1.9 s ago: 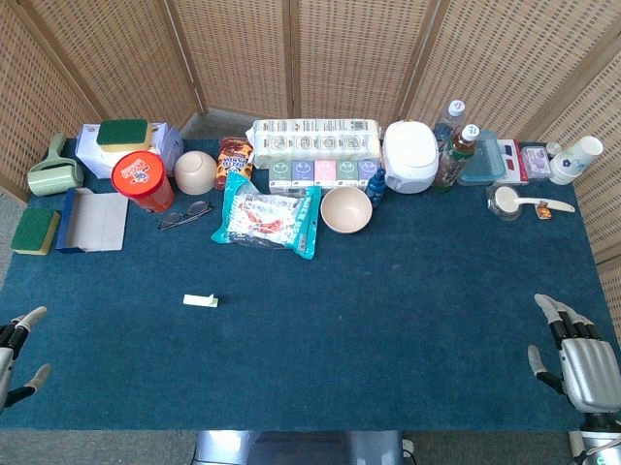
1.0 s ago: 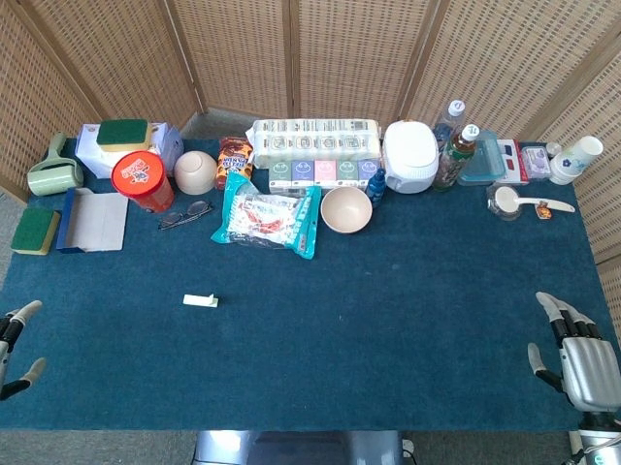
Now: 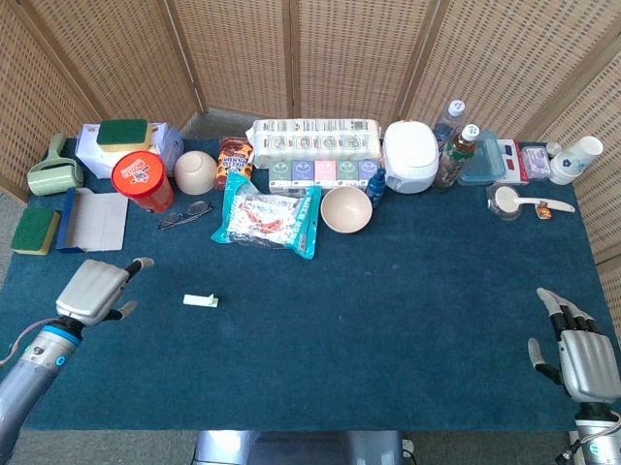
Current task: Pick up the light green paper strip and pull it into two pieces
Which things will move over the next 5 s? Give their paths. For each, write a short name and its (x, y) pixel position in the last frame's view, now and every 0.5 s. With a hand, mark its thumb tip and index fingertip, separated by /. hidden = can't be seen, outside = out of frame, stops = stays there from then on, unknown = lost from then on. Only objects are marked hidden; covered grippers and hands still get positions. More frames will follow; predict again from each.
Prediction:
light green paper strip: (201, 301) (201, 301) (201, 301) (201, 301) (201, 301) (201, 301) (201, 301) (201, 302) (203, 301) (198, 293) (191, 284)
thin light green paper slip: (201, 300) (201, 300) (201, 300) (201, 300) (201, 300) (201, 300) (201, 300) (201, 301) (203, 301) (198, 293) (191, 284)
left robot hand: (135, 303)/(152, 263) (156, 297)/(168, 269) (169, 298)/(178, 278) (178, 303)/(186, 285) (185, 305)/(192, 289) (187, 306)/(194, 291) (187, 307)/(194, 292) (188, 307)/(193, 294) (190, 307)/(194, 296) (186, 296)/(189, 287) (177, 287)/(181, 277)
right robot hand: (532, 339)/(539, 290) (533, 338)/(540, 288) (537, 339)/(544, 289) (541, 340)/(549, 291) (544, 341)/(554, 293) (547, 342)/(557, 293) (550, 343)/(561, 294) (553, 344)/(564, 294) (553, 344)/(565, 294) (540, 342)/(550, 292) (494, 332)/(498, 283)

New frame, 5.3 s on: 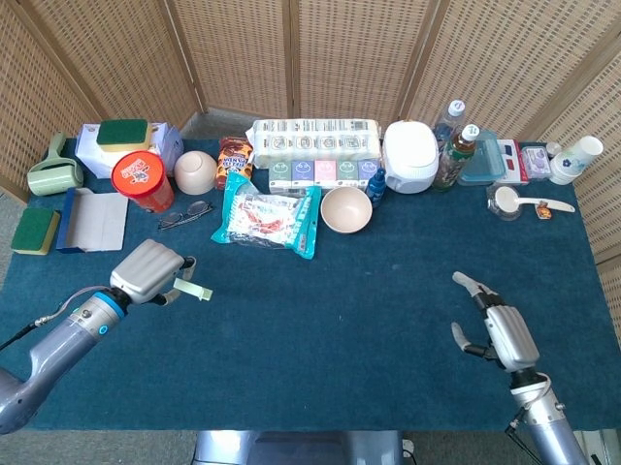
light green paper strip: (193, 290) (230, 289) (275, 298) (293, 304) (300, 305) (301, 306) (303, 310) (305, 313) stops
thin light green paper slip: (193, 290) (230, 289) (275, 298) (293, 304) (300, 305) (301, 306) (303, 310) (305, 313) stops
left robot hand: (180, 291)/(184, 281) (215, 290)/(221, 279) (261, 296)/(267, 286) (280, 301)/(287, 292) (286, 302)/(293, 294) (287, 303)/(293, 294) (290, 307)/(296, 298) (293, 309)/(299, 301) stops
right robot hand: (454, 324)/(454, 275) (432, 313)/(431, 265) (415, 308)/(418, 256) (403, 309)/(399, 269) (386, 316)/(378, 298) (358, 324)/(348, 305) (343, 325)/(331, 308) (332, 328)/(322, 312) (326, 329)/(317, 316) (323, 328)/(317, 320) (321, 328)/(317, 323)

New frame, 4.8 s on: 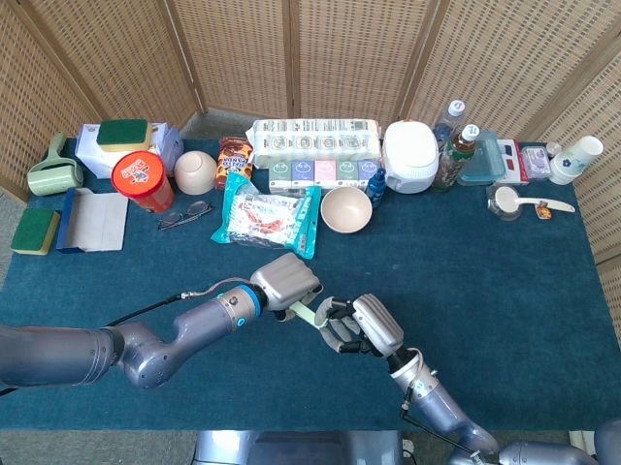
light green paper strip: (308, 316) (308, 317) (307, 317) (303, 315) (297, 313) (290, 311) (270, 303) (246, 293) (231, 292) (213, 314) (213, 314)
thin light green paper slip: (308, 316) (308, 317) (307, 317) (307, 317) (307, 319) (313, 320) (342, 321) (346, 326) stops
left robot hand: (295, 312)/(301, 303) (295, 313)/(301, 304) (295, 313)/(301, 305) (292, 312)/(297, 304) (286, 311)/(291, 302) (278, 309)/(284, 301) (258, 302)/(264, 293) (233, 293)/(239, 284) (221, 290)/(238, 270) (201, 288)/(224, 254) (112, 318)/(123, 276)
right robot hand: (321, 328)/(317, 323) (321, 328)/(317, 323) (321, 328)/(317, 323) (320, 328)/(318, 325) (321, 328)/(319, 325) (327, 326)/(325, 322) (342, 322)/(339, 318) (362, 320)/(356, 285) (387, 313)/(383, 262) (407, 311)/(403, 260) (438, 308)/(428, 273)

